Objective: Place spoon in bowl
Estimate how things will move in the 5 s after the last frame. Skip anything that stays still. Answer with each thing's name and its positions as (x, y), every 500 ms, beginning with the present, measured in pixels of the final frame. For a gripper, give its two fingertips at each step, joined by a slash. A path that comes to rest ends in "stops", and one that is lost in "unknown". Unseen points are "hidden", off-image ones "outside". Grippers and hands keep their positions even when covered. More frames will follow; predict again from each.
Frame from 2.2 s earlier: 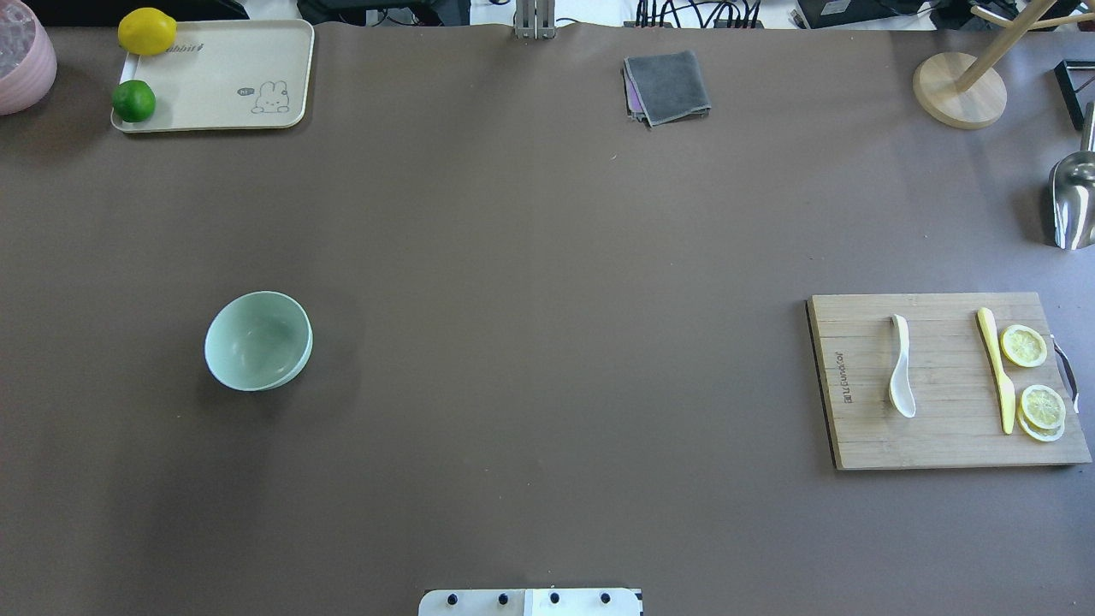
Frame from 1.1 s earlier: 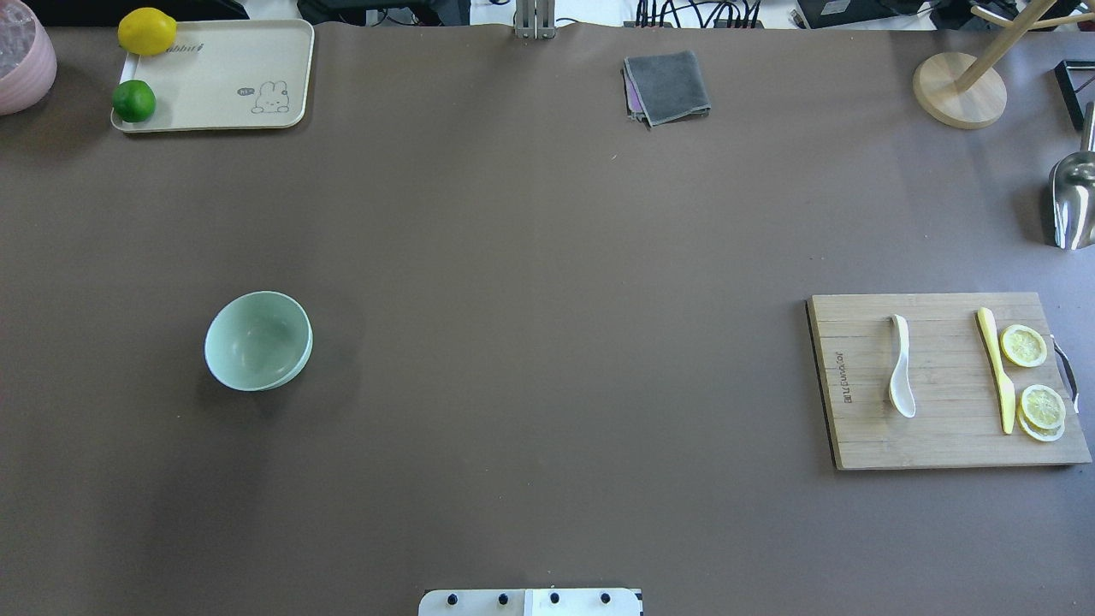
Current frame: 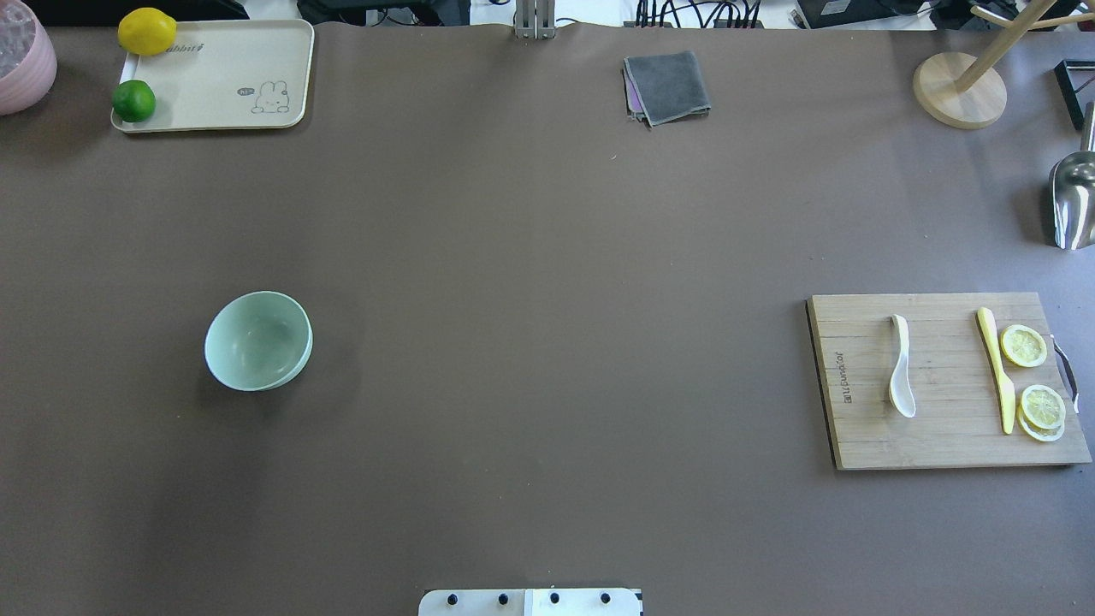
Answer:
pale green bowl: (258, 341) (258, 341) (258, 341) (258, 341) (258, 341) (258, 341) (258, 341) (263, 344) (299, 351) (391, 359) (483, 367)
robot's left gripper: outside outside outside outside outside/(34, 284) (126, 307)/(181, 317) (194, 332)/(242, 342) (222, 344)/(233, 347) (291, 321)/(294, 322) (419, 359)/(422, 359) (489, 370)/(492, 370)
robot's right gripper: outside outside outside outside outside (1028, 297)/(1074, 288) (996, 314)/(1041, 303) (992, 316)/(1036, 305) (950, 321)/(1002, 320) (904, 349)/(954, 356) (880, 359)/(924, 365)

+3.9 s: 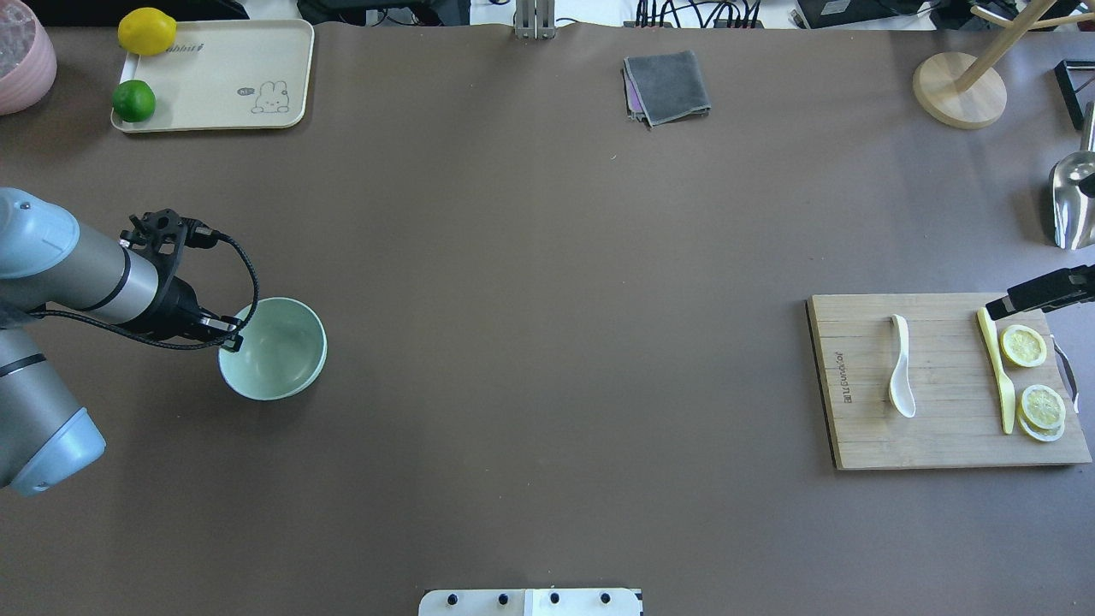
pale green bowl: (272, 349) (364, 357) (456, 365) (548, 373) stops
white ceramic spoon: (902, 370) (902, 370) (902, 370) (902, 370) (893, 371) (881, 366) (746, 350) (587, 369) (558, 366) stops
robot's left gripper: (257, 331)/(260, 331) (388, 342)/(392, 342) (477, 370)/(480, 369) (498, 377)/(501, 376) (497, 384)/(517, 382) (449, 378)/(518, 372) (318, 339)/(389, 342) (189, 284)/(256, 300) (160, 268)/(227, 286) (131, 252)/(199, 271) outside/(10, 251)
robot's right gripper: (965, 316)/(1016, 312) (915, 341)/(967, 346) (887, 360)/(933, 367) (864, 349)/(904, 356) (873, 348)/(882, 350) (860, 336)/(865, 337) (740, 307)/(744, 309) (581, 336)/(586, 338) (558, 323)/(572, 328) (620, 288)/(673, 308) (879, 260)/(942, 270)

